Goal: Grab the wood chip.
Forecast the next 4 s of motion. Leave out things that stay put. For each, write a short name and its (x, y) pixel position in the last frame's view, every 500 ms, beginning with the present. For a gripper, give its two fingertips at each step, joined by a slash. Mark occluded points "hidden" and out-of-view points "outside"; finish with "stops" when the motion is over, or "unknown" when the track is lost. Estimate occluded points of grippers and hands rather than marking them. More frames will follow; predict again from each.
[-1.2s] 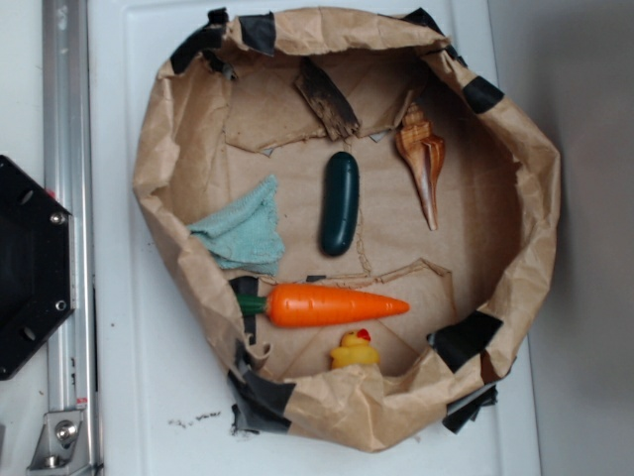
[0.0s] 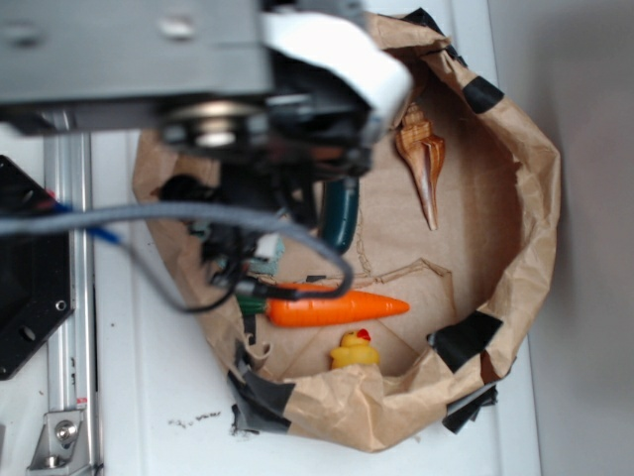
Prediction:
black robot gripper: (243, 219)/(320, 183) (252, 200)/(331, 166) (262, 181)/(342, 149) (261, 145)/(334, 116) (279, 139)/(351, 109) (292, 138)/(362, 110) (304, 138)/(373, 110) (307, 132)/(367, 106) (308, 128)/(364, 104)

